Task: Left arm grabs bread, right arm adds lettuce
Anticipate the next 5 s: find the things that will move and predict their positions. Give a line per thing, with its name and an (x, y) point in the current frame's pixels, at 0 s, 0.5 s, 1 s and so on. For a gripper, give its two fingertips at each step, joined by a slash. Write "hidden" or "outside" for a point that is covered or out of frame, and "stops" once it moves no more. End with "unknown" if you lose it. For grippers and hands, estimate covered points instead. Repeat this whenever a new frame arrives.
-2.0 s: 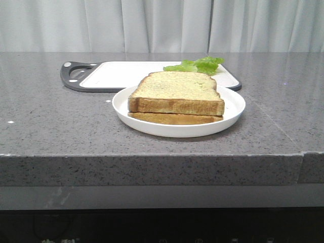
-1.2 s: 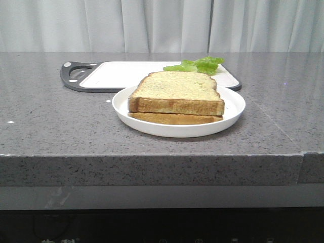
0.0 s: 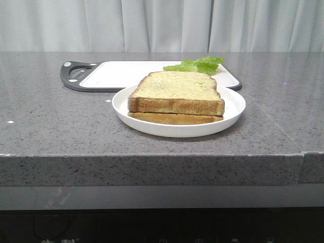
slice of bread: (176, 93) (176, 93) (176, 93) (176, 93) (176, 93) (176, 93) (176, 93) (167, 86) (115, 62) (64, 37) (45, 16)
robot's left gripper: outside outside outside (67, 1)/outside (132, 62)/(155, 57) (141, 87)/(164, 84) (149, 89)/(159, 87) (149, 71)/(151, 70) outside outside outside
robot's right gripper: outside outside outside outside outside outside outside outside outside outside (240, 26)/(260, 38)

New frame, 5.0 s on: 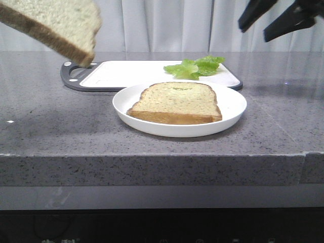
slice of bread: (45, 16) (48, 19) (48, 19) (48, 20) (48, 20) (47, 20) (47, 21) (46, 22) (45, 22) (52, 17) (65, 8)
green lettuce leaf: (195, 68) (195, 68) (198, 56) (201, 45) (202, 29) (192, 3) (162, 20) (148, 51) (158, 77) (162, 89) (162, 90)
robot's right gripper: (239, 26)/(260, 38) (211, 49)/(227, 60) (203, 56)/(212, 64) (206, 56)/(206, 56) outside outside outside (146, 19)/(147, 19) (184, 54)/(184, 54) (195, 67)/(197, 69) (220, 27)/(236, 38)

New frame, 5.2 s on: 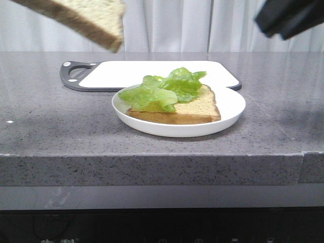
slice of bread: (70, 4) (104, 30) (138, 57) (165, 78) stops
robot's left gripper: outside (129, 6)/(130, 4) (139, 65)/(140, 64) (125, 82)/(142, 60) (20, 25)/(41, 10) outside outside outside outside outside outside
robot's right gripper: (267, 24)/(287, 33) (323, 35)/outside (323, 63)/outside outside outside outside outside outside stops

